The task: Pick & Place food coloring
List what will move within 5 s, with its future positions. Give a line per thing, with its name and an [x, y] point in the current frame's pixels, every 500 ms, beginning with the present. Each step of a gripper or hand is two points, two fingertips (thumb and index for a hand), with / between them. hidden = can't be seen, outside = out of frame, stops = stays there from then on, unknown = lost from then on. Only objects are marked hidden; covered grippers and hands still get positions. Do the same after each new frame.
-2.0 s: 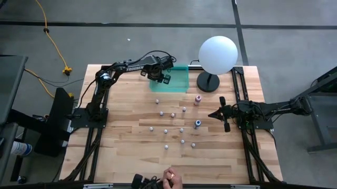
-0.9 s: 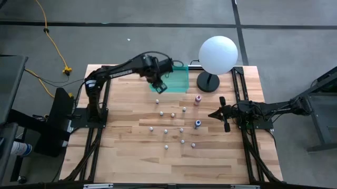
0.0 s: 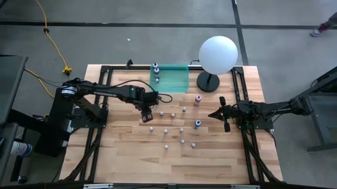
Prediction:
robot's left gripper: [149, 107]/[150, 111] [154, 99]/[156, 103] [157, 100]/[159, 103] [157, 100]/[159, 103] [157, 99]/[159, 103] [157, 100]/[159, 102] [158, 99]/[159, 100] [162, 83]/[163, 84] [158, 79]/[159, 80] [156, 82]/[157, 82] [156, 82]/[157, 82]

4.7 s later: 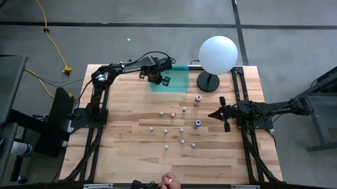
robot's left gripper: [156, 82]/[157, 82] [156, 82]/[157, 83] [156, 82]/[158, 83] [155, 83]/[157, 83] [155, 83]/[158, 84] [155, 81]/[160, 83] [155, 67]/[160, 71] [154, 87]/[157, 93] [155, 109]/[157, 116] [156, 109]/[157, 115] [160, 109]/[162, 114]

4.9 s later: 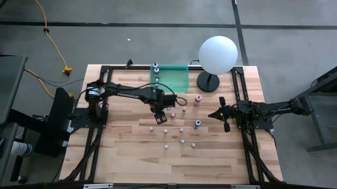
human hand: outside outside outside outside outside outside outside [178, 184]/[172, 185] [178, 182]/[171, 183] [176, 180]/[170, 181] [175, 177]/[169, 178]
robot's left gripper: [158, 109]/[160, 115] [162, 109]/[164, 114] [161, 111]/[163, 116] [161, 111]/[162, 114] [162, 110]/[162, 111] [161, 90]/[162, 90] [160, 79]/[161, 79] stops

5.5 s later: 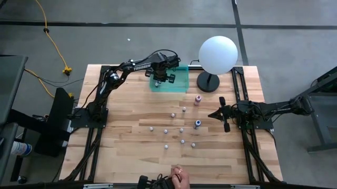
robot's left gripper: [160, 80]/[161, 80] [160, 81]/[161, 81] [160, 81]/[162, 82] [161, 79]/[165, 81] [162, 71]/[166, 74] [151, 89]/[154, 93] [141, 108]/[144, 112] [132, 115]/[133, 120] [136, 116]/[136, 121] [144, 123]/[143, 128] [152, 124]/[150, 132]

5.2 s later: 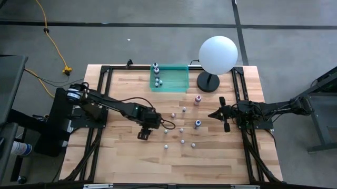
robot's left gripper: [154, 124]/[151, 131] [153, 125]/[151, 132] [153, 127]/[152, 130] [154, 128]/[152, 131] [153, 128]/[152, 131] [153, 127]/[153, 128] [159, 104]/[160, 105] [159, 87]/[160, 87] [167, 80]/[168, 81] [162, 82]/[163, 82] [160, 84]/[161, 84]

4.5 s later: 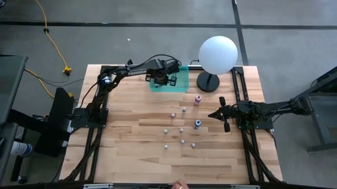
human hand: [176, 188]/[171, 188] [172, 188]/[168, 188] [171, 188]/[166, 187] [170, 188]/[165, 187] [169, 188]/[164, 187] [168, 188]/[163, 187] outside outside outside outside outside
robot's left gripper: [162, 82]/[163, 82] [160, 84]/[161, 84] [161, 82]/[162, 83] [161, 84]/[162, 84] [159, 85]/[163, 86] [160, 82]/[164, 84] [161, 78]/[165, 80] [164, 84]/[165, 88] [151, 108]/[150, 112] [146, 110]/[145, 115] [155, 111]/[155, 119]

